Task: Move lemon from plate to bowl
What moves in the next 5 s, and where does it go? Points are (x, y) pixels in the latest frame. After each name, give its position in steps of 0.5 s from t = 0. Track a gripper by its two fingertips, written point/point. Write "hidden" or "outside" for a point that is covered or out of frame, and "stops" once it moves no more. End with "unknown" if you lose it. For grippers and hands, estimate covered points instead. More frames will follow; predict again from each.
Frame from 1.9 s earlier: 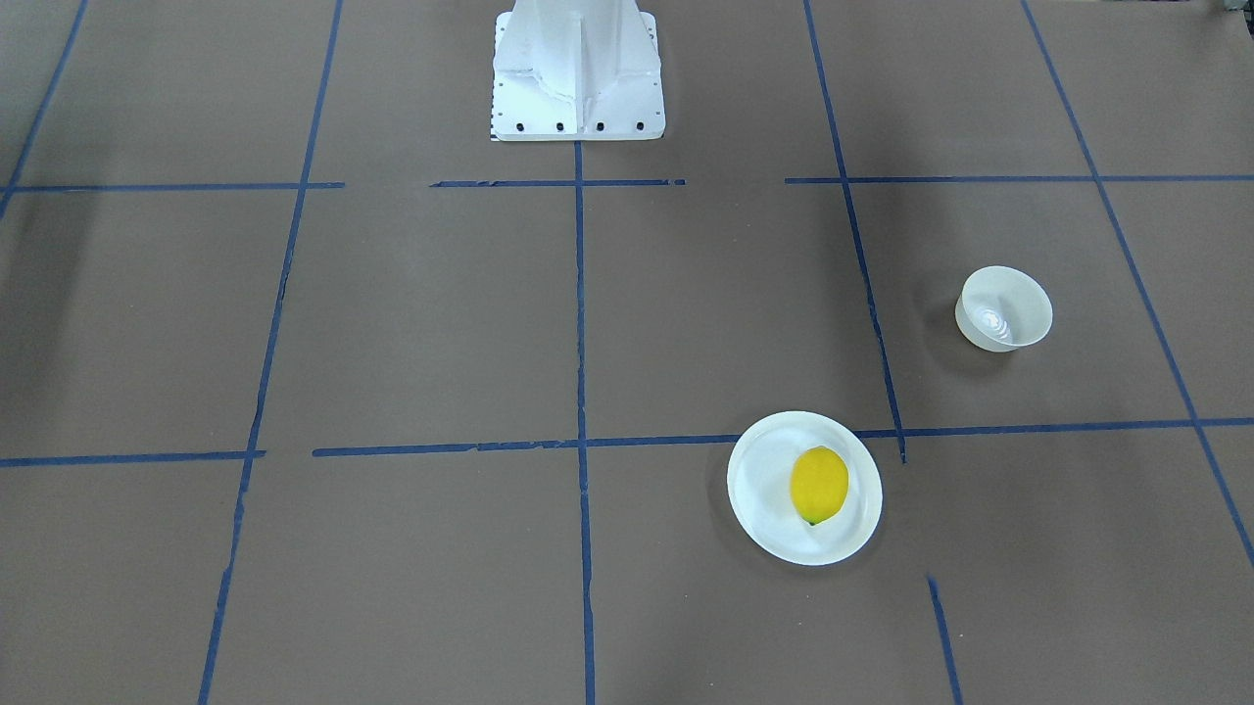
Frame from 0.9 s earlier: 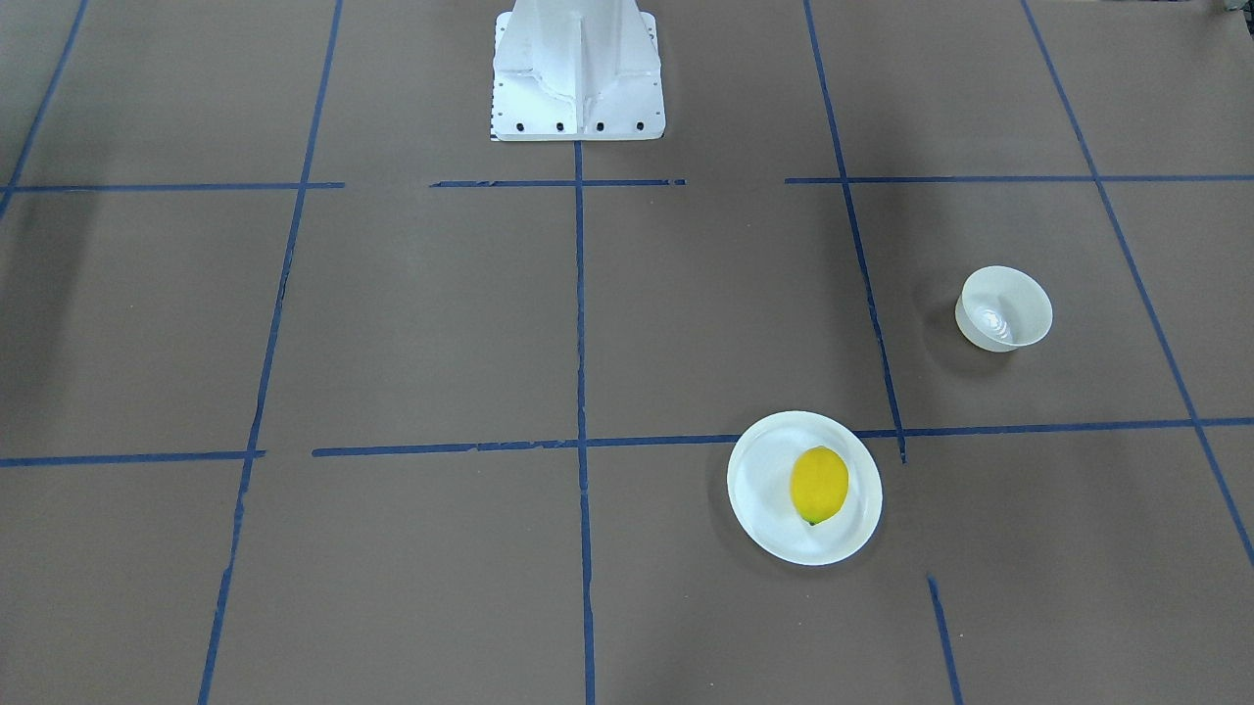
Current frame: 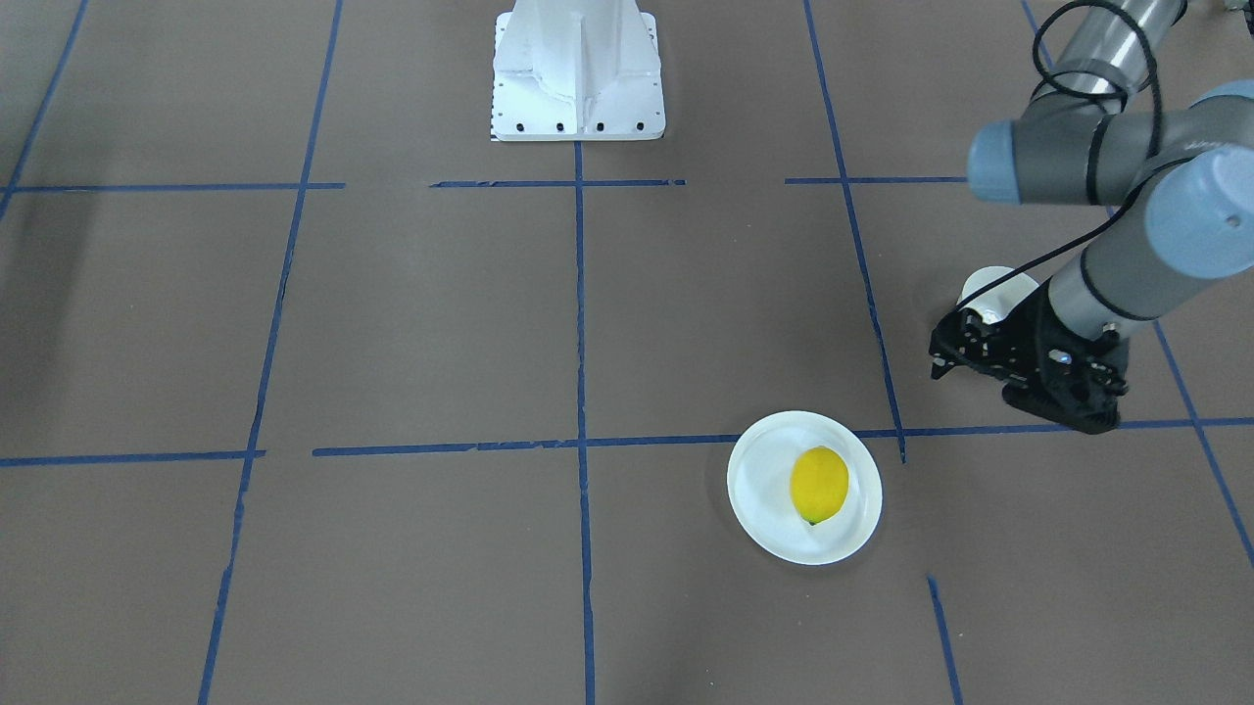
yellow lemon: (819, 484) (819, 484) (819, 484) (819, 484) (828, 482) (841, 479) (855, 473) (916, 404) (976, 334) (1014, 291) (1004, 299)
black robot gripper: (986, 364)/(1066, 384) (912, 444)/(989, 465) (854, 475)/(924, 494) (804, 480)/(865, 495) (801, 479)/(859, 492) (814, 475)/(871, 488) (829, 469)/(884, 481) (890, 399)/(944, 409) (951, 329)/(1004, 338) (988, 285)/(1042, 293) (979, 293)/(1033, 303)

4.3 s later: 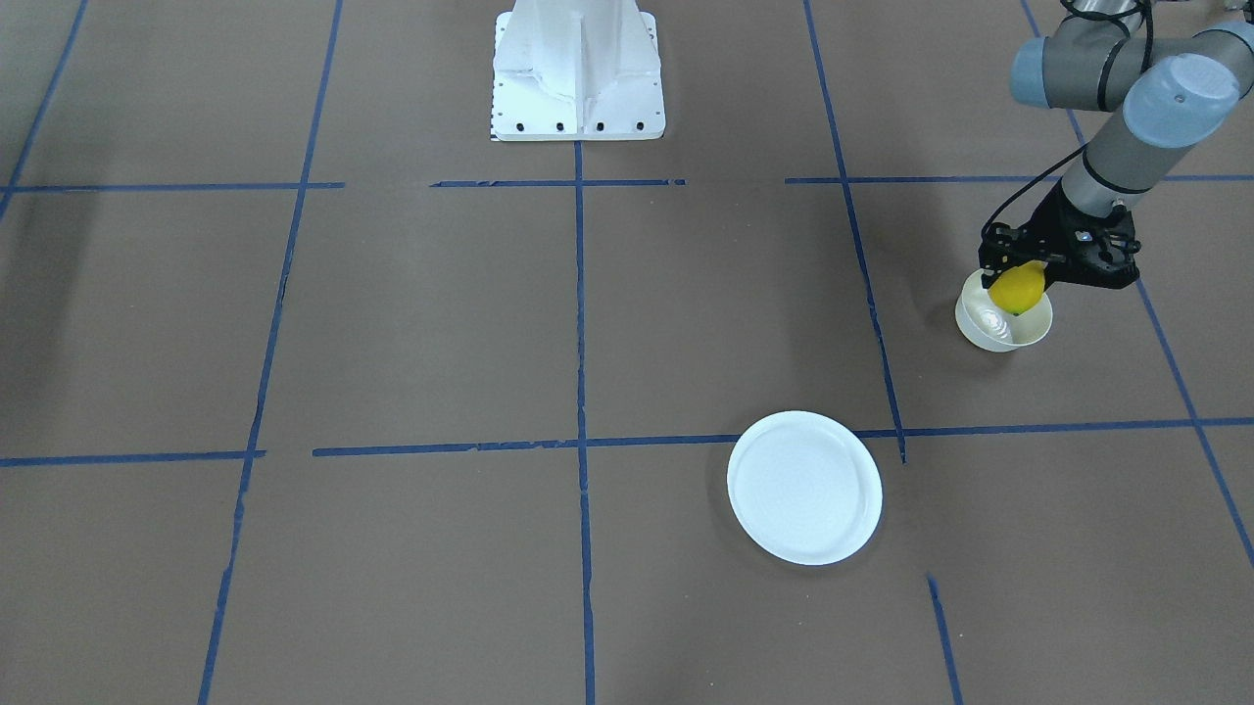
yellow lemon: (1017, 288) (1007, 296) (1001, 303) stops
black robot gripper: (991, 282)/(1044, 290) (982, 290)/(1036, 299) (975, 297)/(1030, 307) (974, 302)/(1029, 309) outside outside outside outside outside outside outside

